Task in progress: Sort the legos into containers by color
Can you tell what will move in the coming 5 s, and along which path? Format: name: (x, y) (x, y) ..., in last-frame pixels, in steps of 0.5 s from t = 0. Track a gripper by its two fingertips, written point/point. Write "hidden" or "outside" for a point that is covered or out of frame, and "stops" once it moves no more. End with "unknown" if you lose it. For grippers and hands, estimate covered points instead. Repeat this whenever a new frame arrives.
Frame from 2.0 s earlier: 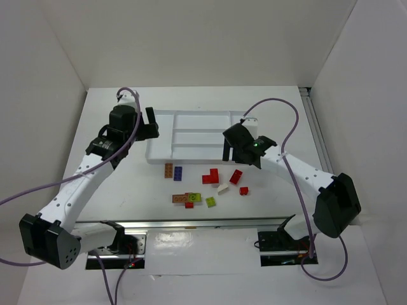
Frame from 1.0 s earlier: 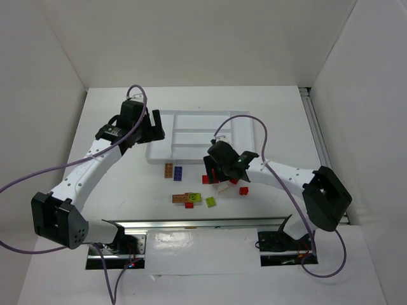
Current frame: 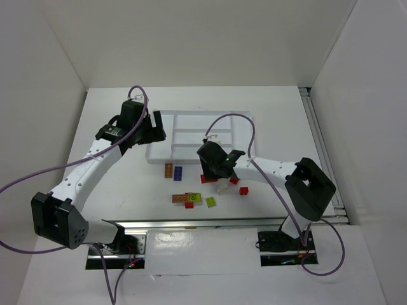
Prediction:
red rectangular brick: (209, 179) (208, 169) (208, 158) (207, 152) (205, 148) (203, 146) (200, 145) (197, 140) (200, 126) (217, 123) (232, 136)
red rounded brick: hidden hidden (217, 152) (215, 150) (213, 147) (212, 145) (218, 142) (232, 133) (236, 132) (238, 136) (238, 137)
robot's left gripper: (144, 138)/(164, 135) (142, 137)/(162, 135) (154, 130)/(172, 135) (188, 148)/(196, 163) (200, 147)/(207, 161) (201, 143)/(207, 153) (203, 143)/(207, 150) (197, 138)/(201, 144) (195, 120)/(201, 122) (215, 121)/(220, 121) (239, 130)/(244, 130)
robot's right gripper: (208, 176)/(217, 173) (202, 163)/(209, 162) (214, 146)/(218, 147) (216, 145)/(218, 148) (215, 143)/(216, 146) (213, 143)/(215, 146) (211, 144)/(212, 148) (233, 131)/(236, 135) (238, 130)/(244, 133) (235, 127)/(248, 132) (264, 130)/(280, 140)

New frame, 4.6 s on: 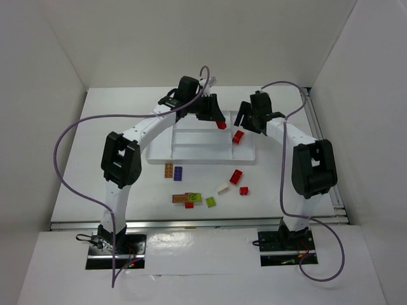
red rectangular brick: (220, 123) (235, 139) (247, 153) hidden (247, 153) hidden (247, 153) (247, 153) hidden hidden (247, 153)
small red square brick: (244, 191) (244, 191) (244, 191) (243, 191) (242, 191) hidden hidden (235, 123) stops
robot's left gripper: (219, 120)/(225, 120) (238, 133)/(249, 133) (220, 118)/(237, 119) (175, 129)/(196, 130) (175, 132)/(195, 133) (170, 129)/(191, 129) (163, 130)/(185, 130) (166, 132)/(187, 133) (168, 132)/(189, 133) (168, 133)/(189, 135) (167, 138)/(188, 139)
robot's right gripper: (236, 123)/(249, 128) (268, 130)/(284, 142) (256, 143)/(273, 151) (233, 180)/(250, 183) (239, 188)/(245, 190) (238, 136)/(245, 138) (234, 122)/(247, 125) (234, 150)/(252, 154) (228, 174)/(242, 177) (233, 163)/(240, 165) (245, 131)/(251, 133)

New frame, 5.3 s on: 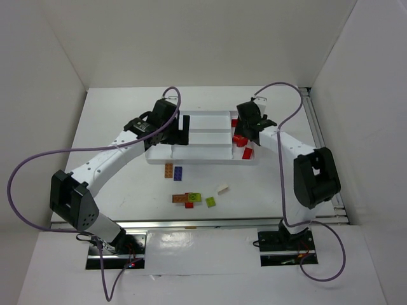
cream brick: (223, 189) (223, 189) hidden hidden hidden hidden (214, 122) stops
orange-brown plate: (169, 170) (169, 170) (169, 170) (169, 170) (169, 170) (169, 170) (169, 170) (168, 170) (168, 170) (164, 173) (165, 143)
robot's left gripper: (166, 137)/(187, 139) (166, 137)/(186, 139) (166, 138)/(187, 140) (166, 138)/(187, 140) (163, 139)/(184, 141) (149, 155)/(170, 153) (152, 166)/(171, 165) (156, 176)/(172, 173) (157, 176)/(171, 173) (160, 176)/(166, 175) (163, 140)/(168, 139)
robot's right gripper: (241, 130)/(254, 133) (217, 176)/(234, 174) (214, 191)/(228, 192) (216, 186)/(224, 187) (211, 156)/(216, 155) (215, 122)/(219, 122) (214, 123)/(224, 124) (235, 126)/(246, 128) (237, 132)/(247, 133) stops

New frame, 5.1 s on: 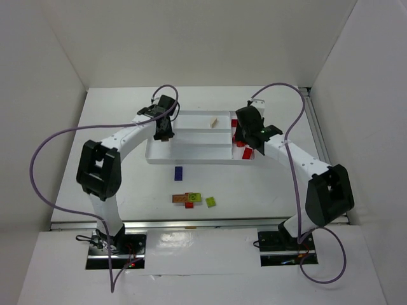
lime square plate: (211, 202) (211, 202) (211, 202) (211, 202) hidden hidden hidden hidden (215, 138) stops
robot's left gripper: (161, 138)/(166, 137) (158, 139)/(176, 138) (157, 164)/(176, 164) (155, 159)/(174, 159) (154, 159)/(173, 158) (152, 158)/(171, 157) (138, 154)/(157, 150) (152, 170)/(171, 168) (163, 175)/(183, 173) (167, 179)/(183, 178) (174, 177)/(182, 177)
robot's right gripper: (241, 135)/(251, 137) (245, 136)/(256, 138) (214, 169)/(229, 164) (202, 205)/(215, 196) (207, 203)/(218, 198) (208, 188)/(215, 185) (210, 132)/(218, 131) (213, 133)/(219, 132) (209, 133)/(222, 132) (223, 128)/(237, 128) (228, 137)/(242, 136)

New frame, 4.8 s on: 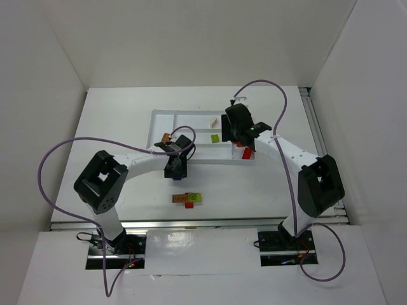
dark blue plate: (177, 173) (185, 170) (194, 158) (197, 151) stops
robot's left gripper: (172, 177)/(182, 176) (177, 176)/(184, 177) (194, 152)/(201, 154) (189, 148)/(205, 151) (180, 144)/(198, 146) (152, 133)/(170, 131) (147, 137)/(165, 134) stops
robot's right gripper: (226, 135)/(241, 134) (237, 142)/(251, 142) (248, 134)/(263, 136) (254, 139)/(268, 141) (228, 152)/(242, 150) (190, 203)/(201, 185) (190, 206)/(198, 188) (190, 199)/(196, 187) (189, 199)/(196, 185) (187, 203)/(194, 187) (190, 206)/(195, 194)

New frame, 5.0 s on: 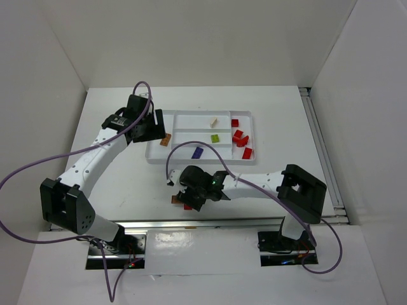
long brown plate: (180, 200) (181, 190) (192, 174) (193, 173) (193, 173) (193, 172) hidden (196, 172) (182, 163) (175, 155) (173, 149)
long red brick: (188, 202) (188, 196) (197, 182) (198, 181) (198, 180) (198, 180) (199, 179) (199, 177) (184, 169) (177, 161) (175, 156)
robot's left gripper: (147, 138)/(164, 135) (148, 145)/(166, 142) (167, 156)/(182, 153) (183, 164)/(193, 166) (189, 170)/(196, 172) (192, 171)/(197, 172) (196, 171)/(197, 171) (194, 170)/(196, 170) (182, 164)/(184, 164) (171, 155)/(173, 155) (167, 151)/(169, 150)
robot's right gripper: (190, 206)/(195, 194) (192, 198)/(196, 192) (202, 186)/(207, 179) (203, 184)/(208, 178) (203, 184)/(209, 178) (203, 183)/(209, 177) (206, 184)/(211, 179) (206, 175)/(212, 170) (211, 154)/(219, 151) (205, 135)/(212, 133) (201, 133)/(209, 131)

